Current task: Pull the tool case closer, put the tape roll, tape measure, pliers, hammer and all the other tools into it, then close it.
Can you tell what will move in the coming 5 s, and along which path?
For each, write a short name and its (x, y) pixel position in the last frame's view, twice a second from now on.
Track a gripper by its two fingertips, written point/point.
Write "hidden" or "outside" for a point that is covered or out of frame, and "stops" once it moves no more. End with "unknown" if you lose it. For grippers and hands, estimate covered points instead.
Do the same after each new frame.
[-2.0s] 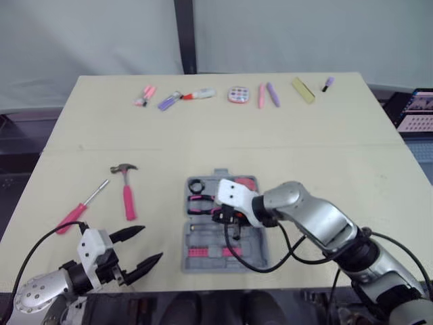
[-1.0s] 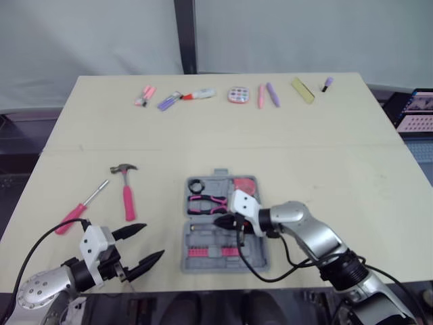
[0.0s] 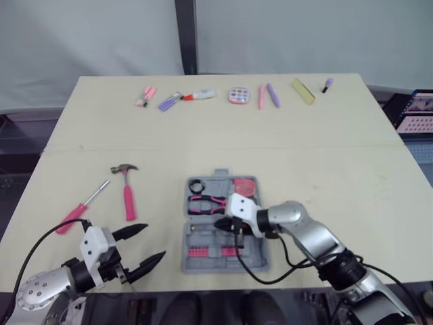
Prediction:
pink-handled hammer: (127, 192) (128, 192) (129, 192) (130, 192) (131, 192) (131, 194) (131, 194) (131, 193) (132, 191) (133, 188) (136, 187)
pink-handled screwdriver: (78, 211) (80, 210) (81, 210) (82, 210) (82, 211) (81, 212) (82, 212) (82, 211) (83, 208) (84, 206) (87, 204)
left gripper: (149, 225)/(166, 251) (149, 225)/(166, 251) (148, 225)/(166, 251) (148, 225)/(166, 251) (149, 223)/(166, 249) (150, 222)/(168, 248) (150, 221)/(168, 247) (149, 221)/(167, 247) (143, 223)/(161, 249) (139, 227)/(157, 253) (137, 230)/(156, 256)
right gripper: (214, 223)/(214, 226) (215, 224)/(215, 226) (215, 224)/(215, 227) (215, 225)/(215, 227) (215, 225)/(215, 227) (215, 226)/(215, 229) (215, 227)/(215, 230) (223, 229)/(223, 231) (259, 234)/(259, 236) (285, 242)/(281, 254) (291, 240)/(283, 266)

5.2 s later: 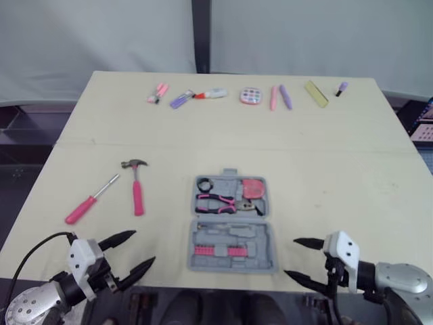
pink-handled hammer: (137, 187) (137, 187) (138, 187) (138, 187) (137, 187) (139, 186) (139, 186) (138, 187) (143, 198) (164, 220) (188, 230)
left gripper: (137, 231)/(156, 257) (125, 215)/(148, 231) (112, 200)/(141, 205) (106, 187)/(137, 183) (119, 181)/(148, 179) (124, 177)/(151, 174) (130, 173)/(148, 172) (136, 172)/(143, 172) (154, 182)/(159, 185) (190, 206)/(192, 213) (216, 222)/(217, 230)
right gripper: (293, 240)/(283, 271) (296, 229)/(284, 259) (299, 218)/(285, 248) (302, 210)/(286, 239) (302, 213)/(287, 240) (303, 214)/(287, 240) (304, 215)/(288, 241) (304, 213)/(287, 239) (304, 210)/(287, 236) (303, 212)/(288, 240) (301, 217)/(289, 247)

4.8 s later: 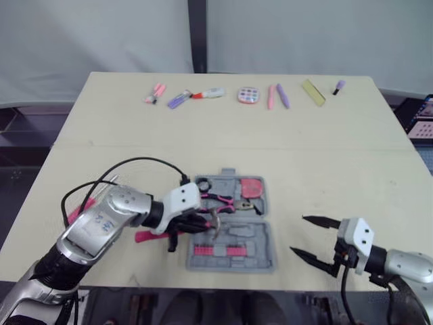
pink-handled hammer: (180, 230) (201, 231) (215, 232) (226, 235) (232, 236) (233, 238) stops
left gripper: (207, 221)/(208, 228) (228, 225)/(229, 232) (242, 229)/(242, 235) (254, 233)/(253, 239) (258, 233)/(258, 240) (258, 233)/(260, 243) (259, 234)/(262, 247) (256, 202)/(258, 207) (236, 210)/(234, 216) (239, 234)/(239, 237) (240, 236)/(240, 238)
right gripper: (302, 217)/(290, 247) (300, 216)/(289, 247) (300, 220)/(290, 251) (310, 225)/(301, 256) (315, 223)/(305, 256) (314, 223)/(304, 255) (312, 223)/(303, 255) (311, 221)/(301, 253) (312, 218)/(302, 250) (313, 219)/(302, 250) (315, 220)/(304, 252)

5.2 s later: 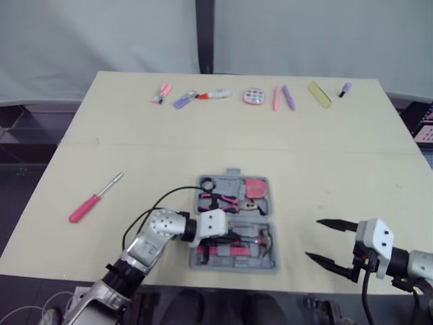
left gripper: (241, 236)/(240, 239) (246, 240)/(246, 243) (243, 236)/(243, 239) (240, 233)/(240, 236) (237, 230)/(237, 232) (238, 231)/(238, 234) (239, 232)/(239, 234) (240, 233)/(240, 235) (234, 228)/(234, 231) (223, 219)/(223, 223) (207, 214)/(210, 218)
right gripper: (316, 221)/(304, 253) (317, 222)/(305, 253) (317, 221)/(305, 253) (317, 221)/(305, 252) (317, 220)/(305, 251) (317, 219)/(305, 250) (318, 213)/(304, 242) (316, 217)/(306, 250) (313, 218)/(305, 251) (311, 215)/(302, 248) (309, 215)/(300, 247)

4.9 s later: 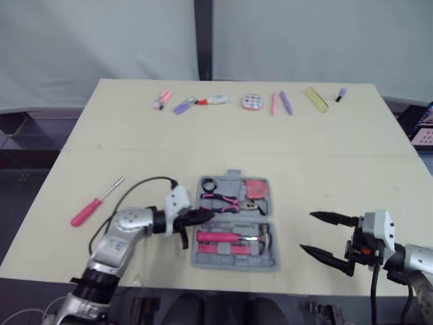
pink-handled screwdriver: (93, 205) (92, 205) (91, 205) (91, 204) (89, 205) (85, 208) (86, 207) (87, 207) (83, 209) (81, 211) (88, 215)
left gripper: (214, 213)/(214, 216) (179, 222)/(190, 227) (144, 231)/(166, 238) (112, 236)/(141, 245) (92, 220)/(119, 230) (80, 197)/(102, 212) (80, 205)/(101, 218) (86, 198)/(107, 211) (82, 203)/(101, 215) (81, 206)/(100, 217) (87, 210)/(98, 216)
right gripper: (309, 213)/(300, 245) (309, 223)/(299, 254) (310, 233)/(298, 263) (309, 236)/(298, 266) (307, 217)/(299, 250) (311, 218)/(301, 250) (315, 219)/(304, 251) (319, 219)/(307, 253) (319, 216)/(307, 248) stops

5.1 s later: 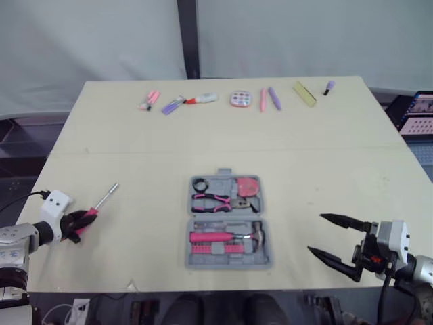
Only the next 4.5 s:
pink-handled screwdriver: (89, 215) (126, 214) (175, 212) (211, 227) (219, 246) (226, 260) (227, 260) (227, 257) stops
left gripper: (89, 211)/(97, 215) (124, 209)/(132, 218) (174, 207)/(179, 219) (210, 221)/(212, 234) (219, 240)/(221, 253) (226, 254)/(228, 267) (227, 254)/(229, 267) (226, 250)/(227, 263) stops
right gripper: (320, 215)/(307, 246) (319, 211)/(307, 243) (313, 212)/(302, 244) (309, 215)/(299, 248) (306, 218)/(298, 251) (307, 222)/(299, 256) (308, 229)/(302, 264) (309, 236)/(305, 273) (309, 238)/(306, 276) (309, 239)/(306, 278)

